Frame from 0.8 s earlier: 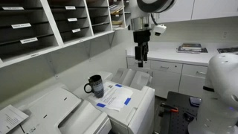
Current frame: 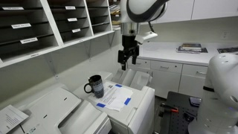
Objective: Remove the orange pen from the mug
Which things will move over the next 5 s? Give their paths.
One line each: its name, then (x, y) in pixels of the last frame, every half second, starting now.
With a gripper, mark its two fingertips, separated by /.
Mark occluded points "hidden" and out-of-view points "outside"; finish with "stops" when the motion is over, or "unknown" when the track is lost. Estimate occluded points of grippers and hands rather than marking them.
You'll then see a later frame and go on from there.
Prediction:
gripper: (133, 64)/(124, 69) (116, 70)/(103, 73) (111, 69)/(98, 69) (109, 72)/(99, 70) (102, 77)/(95, 74) (96, 78)/(92, 75) (97, 78)/(94, 75) (97, 79)/(94, 77) (96, 79)/(94, 77) (95, 81)/(93, 79) (94, 82)/(92, 80)

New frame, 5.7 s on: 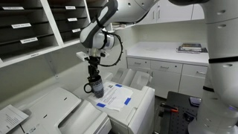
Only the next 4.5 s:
orange pen: (93, 86) (90, 76) (90, 67) (103, 65) (117, 67) hidden hidden (125, 101) stops
gripper: (93, 81)/(91, 80) (89, 72)/(88, 71) (87, 63)/(86, 61) (101, 58)/(99, 58) (121, 69)/(118, 69) (124, 85)/(121, 85) (123, 93)/(120, 92) (122, 97)/(114, 95) (118, 89)/(106, 85) (124, 64)/(110, 61)

